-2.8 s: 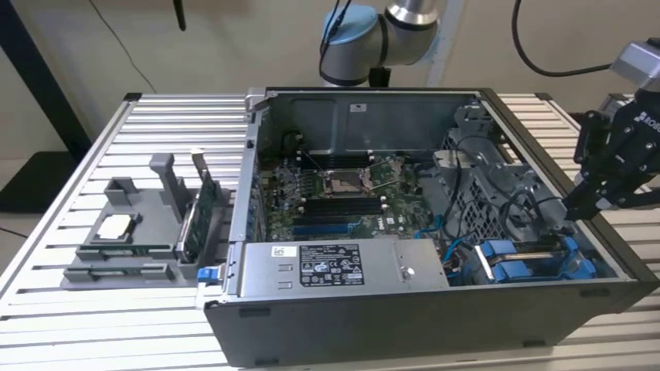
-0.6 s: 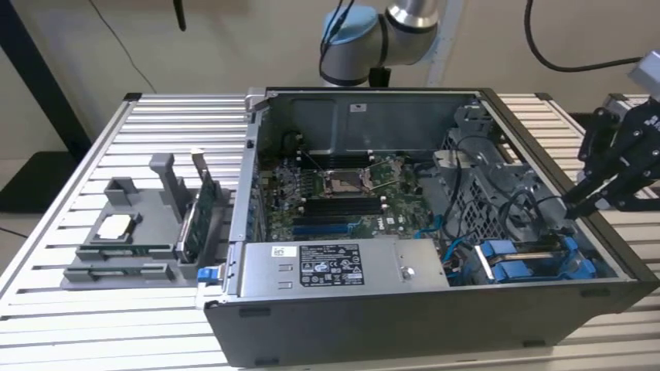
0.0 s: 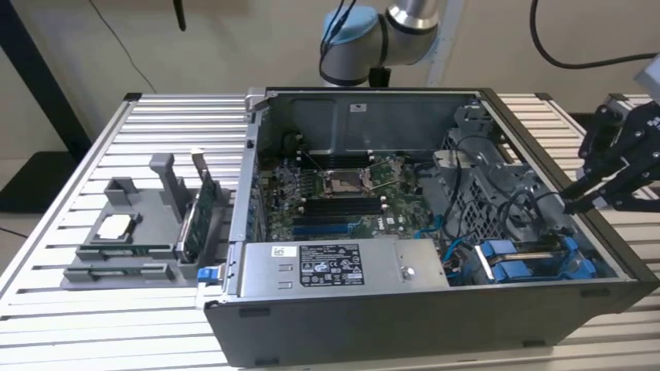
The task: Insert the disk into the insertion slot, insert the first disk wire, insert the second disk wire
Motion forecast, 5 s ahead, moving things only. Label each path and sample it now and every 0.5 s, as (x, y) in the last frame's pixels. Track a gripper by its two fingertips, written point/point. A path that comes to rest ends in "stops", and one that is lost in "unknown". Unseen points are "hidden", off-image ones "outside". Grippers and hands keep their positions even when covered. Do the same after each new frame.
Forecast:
black disk cable with connector: (539, 198) (539, 198) (539, 197) (539, 197) (539, 197) (539, 196) (539, 196) (538, 194) (535, 193) (530, 191) (524, 189)
gripper: (568, 197)/(576, 209) (569, 197)/(576, 210) (568, 198)/(576, 210) (571, 202)/(574, 207) (571, 203)/(574, 207) (571, 203)/(574, 207) (571, 201)/(574, 205) (571, 199)/(573, 203) (567, 197)/(570, 202) (559, 196)/(562, 201) (550, 195)/(553, 199)

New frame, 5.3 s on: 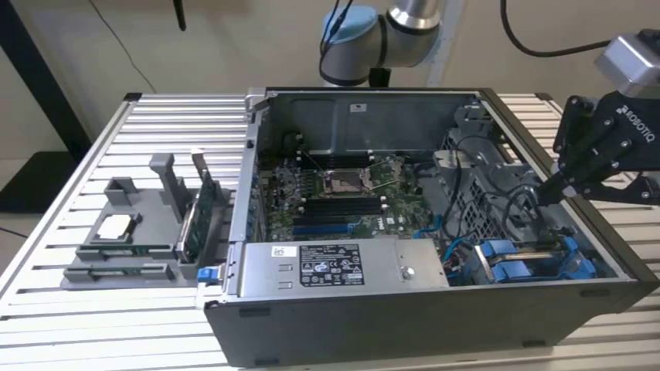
black disk cable with connector: (521, 189) (514, 188) (508, 188) (503, 189) (503, 189) (503, 190) (502, 192) (503, 196) (504, 200) (505, 205) (506, 208)
gripper: (545, 194)/(547, 198) (535, 194)/(537, 198) (525, 194)/(528, 199) (521, 195)/(523, 199) (520, 195)/(523, 199) (520, 195)/(522, 200) (518, 198)/(521, 203) (517, 202)/(519, 206) (515, 210)/(517, 214) (518, 216)/(520, 220) (524, 224)/(526, 229)

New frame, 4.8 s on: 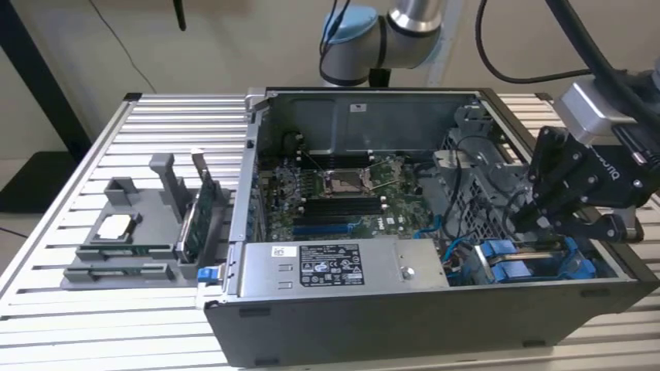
black disk cable with connector: (505, 207) (507, 210) (510, 212) (512, 214) stops
gripper: (522, 221)/(524, 226) (527, 228)/(530, 233) (532, 233)/(534, 238) (532, 233)/(535, 238) (529, 229)/(532, 234) (529, 227)/(531, 232) (536, 233)/(538, 238) stops

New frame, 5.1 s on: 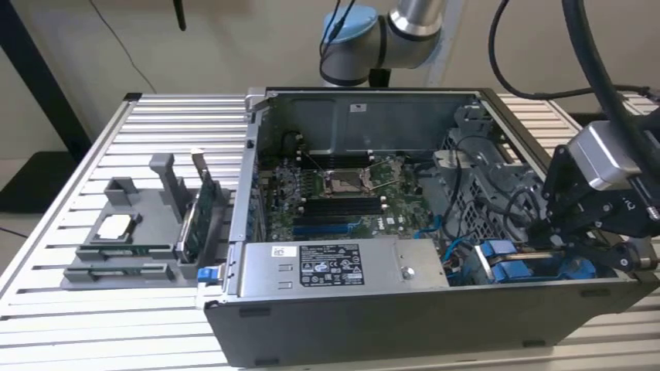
gripper: (536, 235)/(538, 240) (534, 234)/(536, 238) (533, 234)/(536, 238) (534, 233)/(536, 238) (533, 232)/(536, 236) (534, 232)/(537, 237) (535, 232)/(537, 237) (535, 233)/(537, 238) (533, 236)/(535, 241) (532, 235)/(535, 241) (539, 221)/(544, 232)

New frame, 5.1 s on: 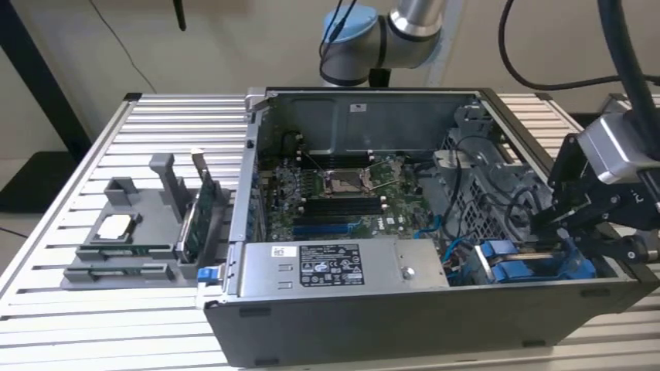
gripper: (540, 220)/(545, 231) (543, 218)/(548, 229) (550, 209)/(556, 220) (553, 201)/(559, 213) (556, 204)/(563, 215) (556, 207)/(562, 218) (549, 211)/(556, 222) (538, 204)/(544, 215) stops

